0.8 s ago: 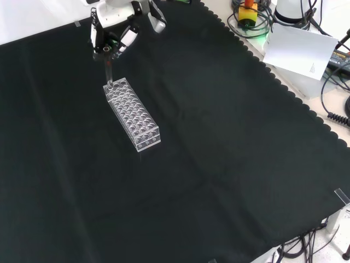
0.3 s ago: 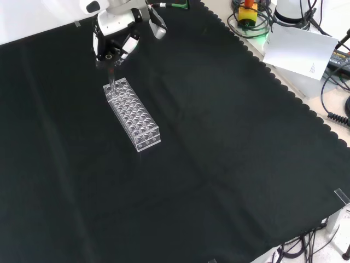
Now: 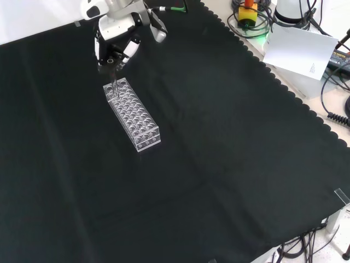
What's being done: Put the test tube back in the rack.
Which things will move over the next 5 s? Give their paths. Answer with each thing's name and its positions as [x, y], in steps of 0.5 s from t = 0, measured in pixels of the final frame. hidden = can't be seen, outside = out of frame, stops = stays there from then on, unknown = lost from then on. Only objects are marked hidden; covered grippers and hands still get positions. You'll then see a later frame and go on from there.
clear glass test tube: [114, 80] [116, 85] [117, 89] [119, 93] [119, 95] [120, 100] [120, 105] [121, 110] [124, 110] stops
robot's hand: [115, 63] [118, 69] [118, 73] [120, 78] [121, 79] [120, 80] [121, 90] [122, 95] [127, 98] stops

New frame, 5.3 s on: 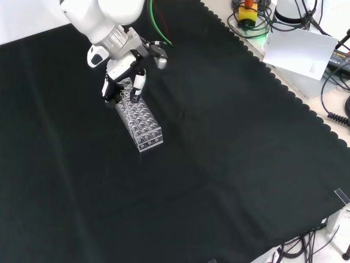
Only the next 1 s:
robot's hand: [127, 99] [119, 93] [110, 71]

